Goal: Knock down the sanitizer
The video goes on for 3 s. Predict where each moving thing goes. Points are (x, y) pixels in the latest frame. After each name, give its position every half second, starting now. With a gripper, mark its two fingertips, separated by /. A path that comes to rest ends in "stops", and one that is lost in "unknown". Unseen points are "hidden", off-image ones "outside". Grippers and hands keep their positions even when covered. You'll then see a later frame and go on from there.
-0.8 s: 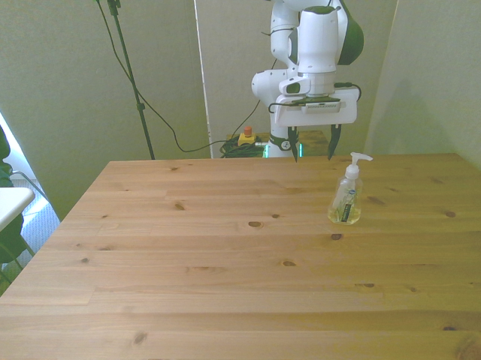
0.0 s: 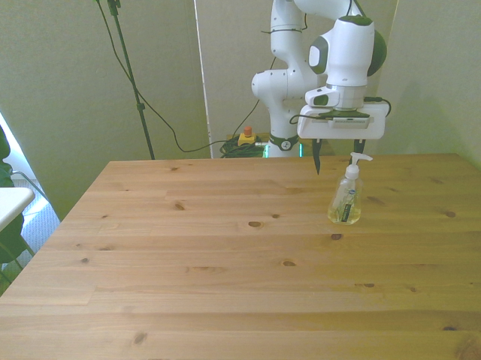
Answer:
clear sanitizer pump bottle: (347, 195) (347, 195) (347, 195) (355, 210) (372, 246) stops
gripper: (317, 169)/(348, 169) (332, 177)/(351, 177) (342, 179)/(349, 179) (344, 184)/(344, 184) (350, 208)/(350, 208) (370, 222)/(370, 222) (364, 200)/(364, 200)

